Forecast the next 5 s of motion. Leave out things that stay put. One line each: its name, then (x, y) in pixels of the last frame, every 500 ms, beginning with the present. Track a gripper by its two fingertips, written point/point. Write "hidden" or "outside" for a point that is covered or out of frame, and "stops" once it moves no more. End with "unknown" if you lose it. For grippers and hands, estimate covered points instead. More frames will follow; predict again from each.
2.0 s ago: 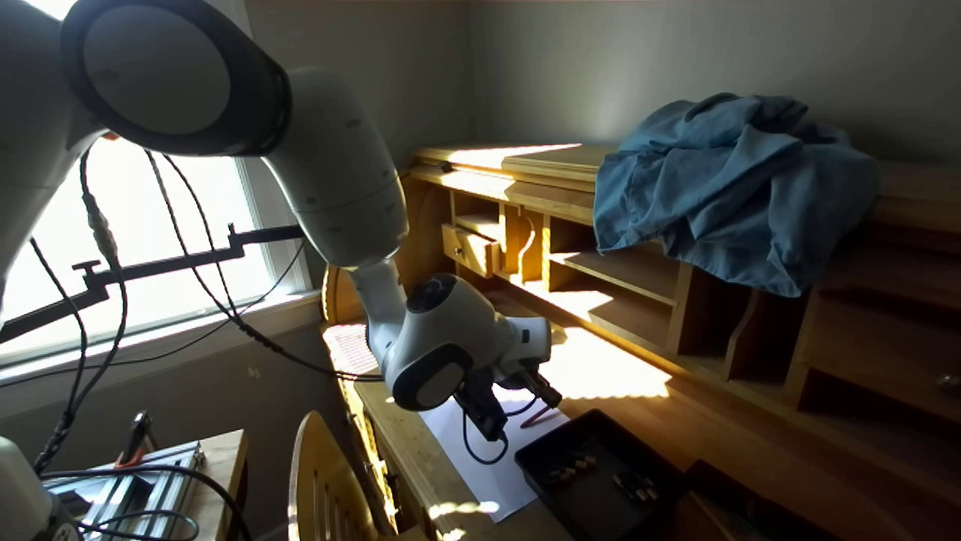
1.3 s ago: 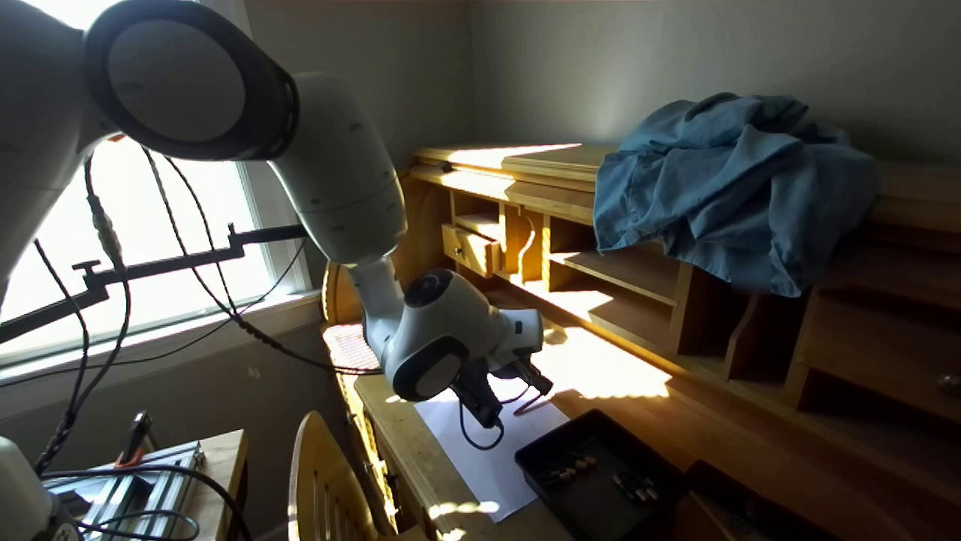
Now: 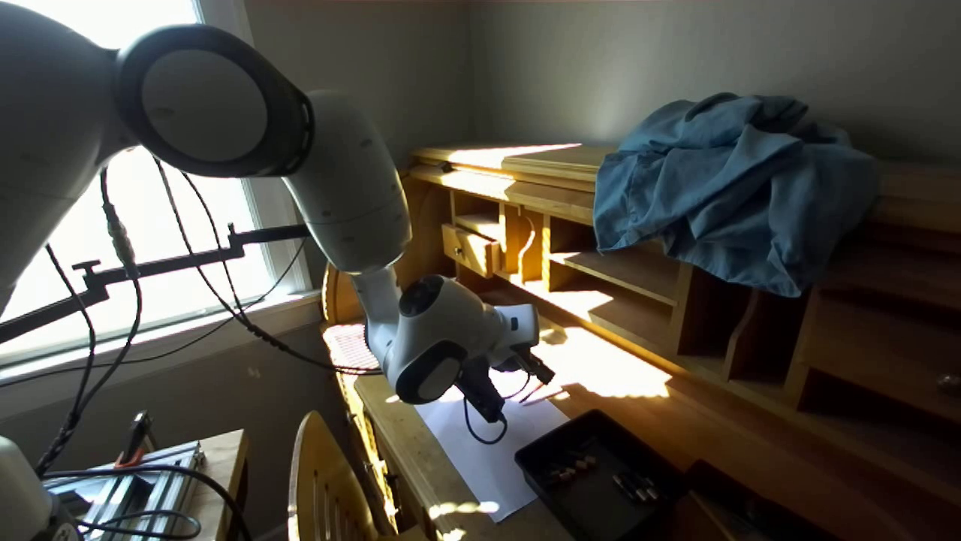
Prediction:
gripper: (549, 375)/(547, 373) (548, 376)/(546, 374) (547, 378)/(544, 377) (550, 387)/(547, 385) (551, 388)/(548, 386) (543, 379)/(540, 377) (540, 381)/(537, 379) (531, 390)/(525, 386) (534, 404)/(510, 387) (537, 403)/(502, 379) (542, 406)/(506, 382)

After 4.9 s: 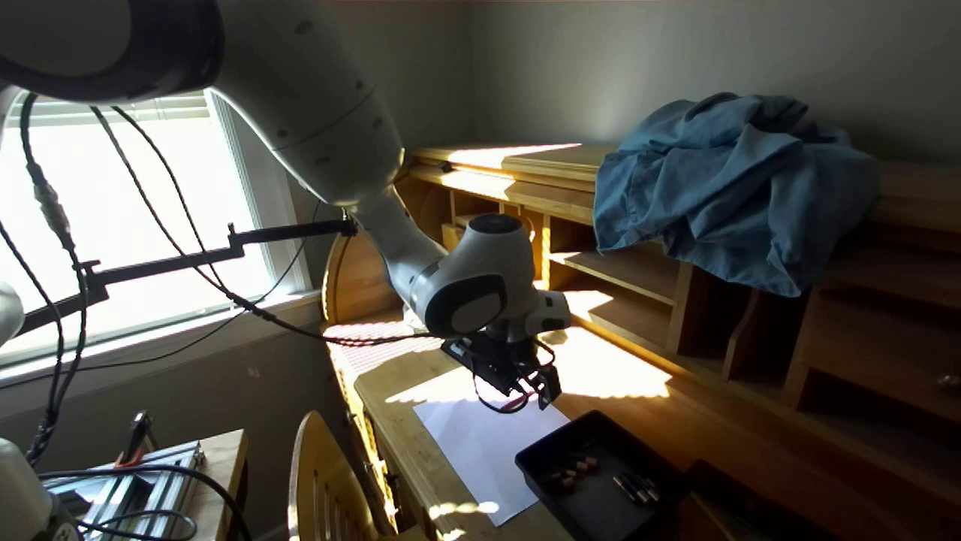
red pencil: (517, 401) (517, 401) (517, 401) (517, 401) (517, 401) (517, 401) (517, 401) (517, 401) (514, 392) (512, 381) (509, 370)
gripper: (543, 406)/(506, 382) (534, 418)/(501, 388) (544, 414)/(512, 384) (544, 403)/(511, 375) (538, 403)/(506, 375) (534, 403)/(513, 384) (543, 402)/(515, 377) (535, 397)/(523, 387) (530, 394)/(528, 391) (533, 375)/(530, 373) (523, 361)/(520, 359)

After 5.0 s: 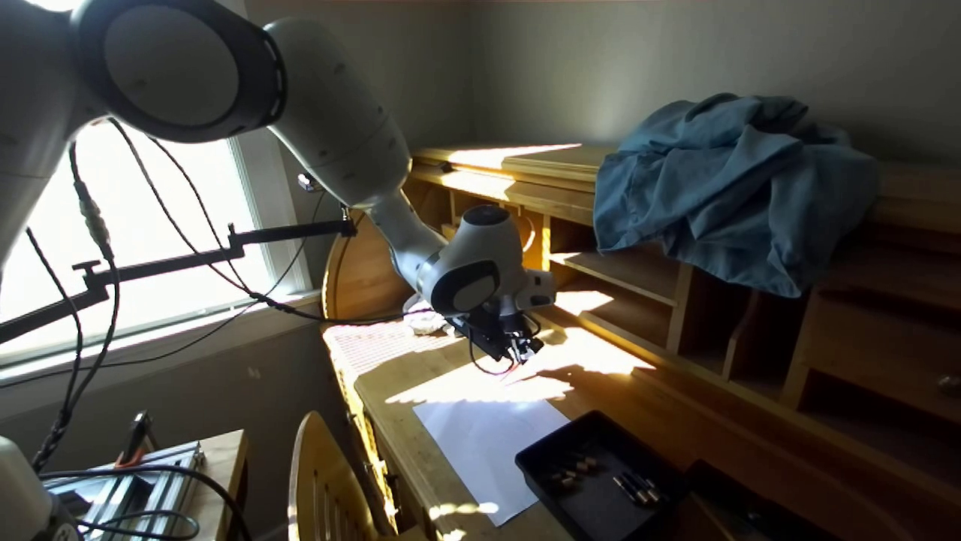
red pencil: (509, 370) (510, 372) (510, 375) (511, 378) (520, 394) (525, 398) stops
gripper: (523, 361)/(520, 359) (523, 359)/(520, 357) (521, 363)/(518, 360) (521, 366)/(518, 364) (533, 380)/(530, 378) (543, 385)/(540, 383) (541, 383)/(538, 381) (545, 373)/(542, 371) (550, 386)/(547, 384) (547, 390)/(544, 388) (543, 383)/(540, 381)

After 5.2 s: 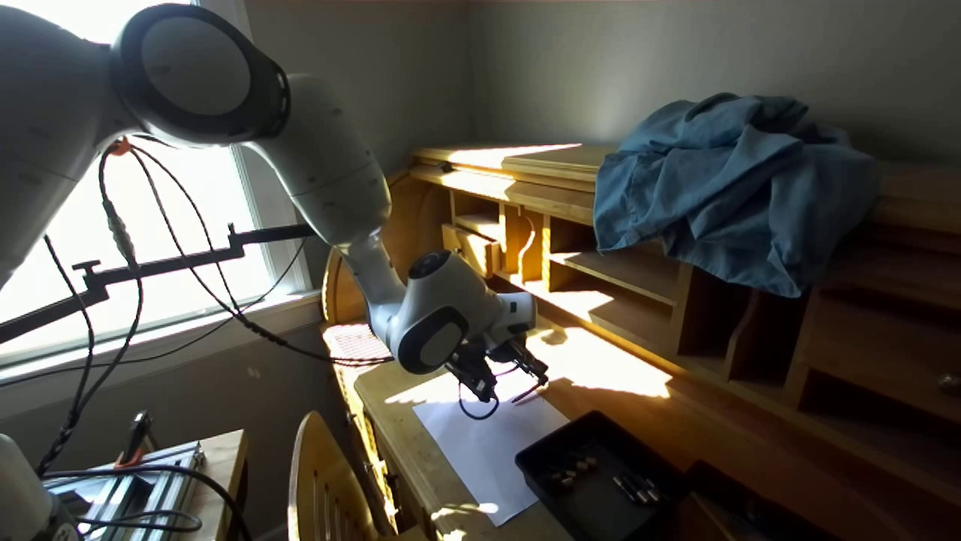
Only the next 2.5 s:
gripper: (543, 380)/(540, 378) (547, 376)/(544, 374) (546, 379)/(539, 374) (544, 382)/(523, 364) (529, 380)/(503, 353) (511, 386)/(486, 356)

